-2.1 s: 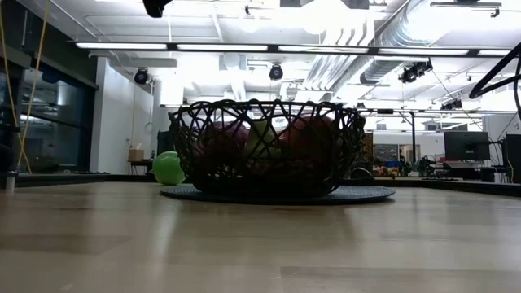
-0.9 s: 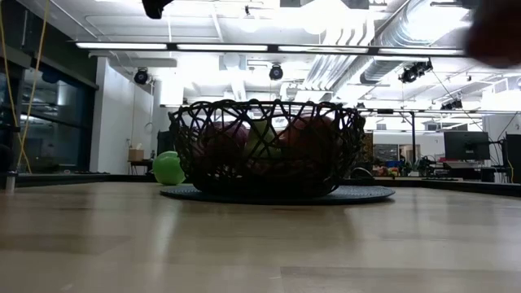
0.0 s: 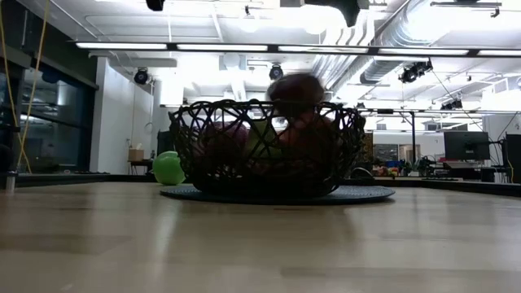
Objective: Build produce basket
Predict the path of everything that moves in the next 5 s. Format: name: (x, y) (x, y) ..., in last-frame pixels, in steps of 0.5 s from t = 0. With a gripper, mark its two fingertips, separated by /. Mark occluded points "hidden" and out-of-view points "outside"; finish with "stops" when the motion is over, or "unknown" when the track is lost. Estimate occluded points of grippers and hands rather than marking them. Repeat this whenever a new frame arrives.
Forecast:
dark red plum: (296, 94) (287, 117) hidden hidden hidden hidden hidden hidden hidden hidden hidden
robot's left gripper: outside outside outside outside (182, 66)/(203, 49) (170, 129)/(194, 125) (166, 143)/(190, 143) (163, 141)/(190, 141) (157, 161)/(188, 158) (159, 169)/(191, 166) (168, 163)/(192, 158)
robot's right gripper: outside outside/(312, 19) outside/(308, 10) stops

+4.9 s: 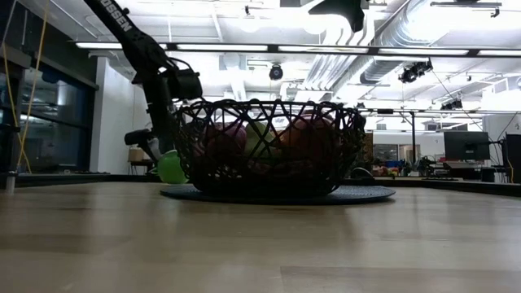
green lime: (173, 167) hidden hidden (230, 1) (229, 2) (244, 32) (261, 80) (271, 119) (272, 127) stops
robot's left gripper: (164, 169)/(189, 165) (209, 71)/(223, 53) outside outside (230, 0)/outside (233, 35)/(244, 7) (259, 93)/(276, 81) (265, 125)/(283, 118) (268, 128)/(286, 121) (262, 112)/(283, 102) (231, 21)/outside
robot's right gripper: outside/(309, 12) outside/(309, 13) outside/(309, 13) outside/(308, 9) outside/(307, 3) outside/(306, 7) outside/(300, 15) outside/(299, 14) outside/(299, 13) outside/(299, 12) outside/(297, 6)

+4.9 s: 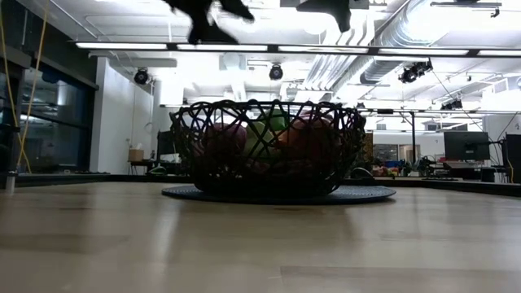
robot's left gripper: (239, 44)/(254, 23) outside outside stops
robot's right gripper: outside/(297, 7) outside/(296, 2) outside/(296, 2) outside/(296, 2) (314, 15)/(319, 42) (484, 11)/(484, 51) outside outside outside outside outside

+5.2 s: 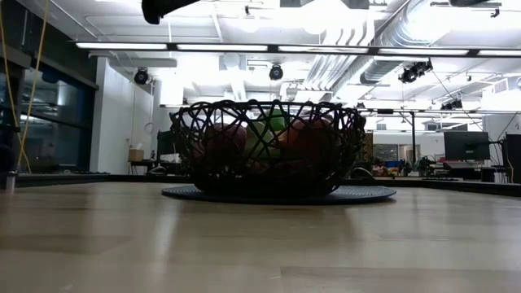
red pear: hidden (503, 24) (288, 14) (275, 3) (277, 4) (285, 26) (333, 105) (336, 106) (336, 106) (331, 113) (330, 115)
robot's right gripper: outside outside outside/(287, 21) outside/(279, 5) outside (285, 4)/(287, 39) (329, 95)/(335, 109) (332, 97)/(338, 112) (332, 97)/(338, 112) (333, 92)/(338, 109) (329, 3)/(330, 35)

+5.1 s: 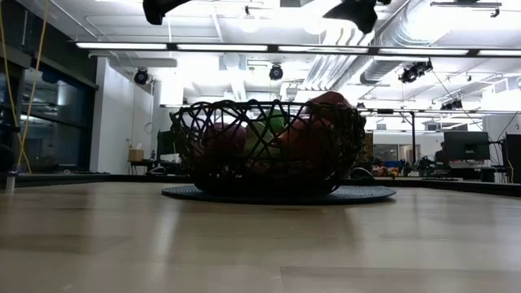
dark avocado: hidden hidden hidden hidden hidden hidden hidden hidden hidden (313, 12) (295, 0)
robot's right gripper: outside/(323, 17) outside/(315, 2) outside/(315, 3) outside/(368, 39) outside outside outside outside outside outside/(309, 29) outside

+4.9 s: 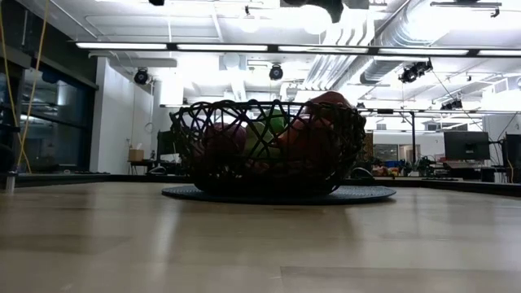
dark avocado: (295, 0) hidden hidden (240, 52) (233, 112) (239, 116) hidden hidden hidden hidden hidden
robot's right gripper: outside outside outside (234, 38)/(245, 54) (224, 103)/(239, 111) (228, 111)/(246, 118) (228, 112)/(249, 122) (243, 82)/(260, 96) (278, 37)/(287, 65) outside/(301, 27) outside/(300, 20)

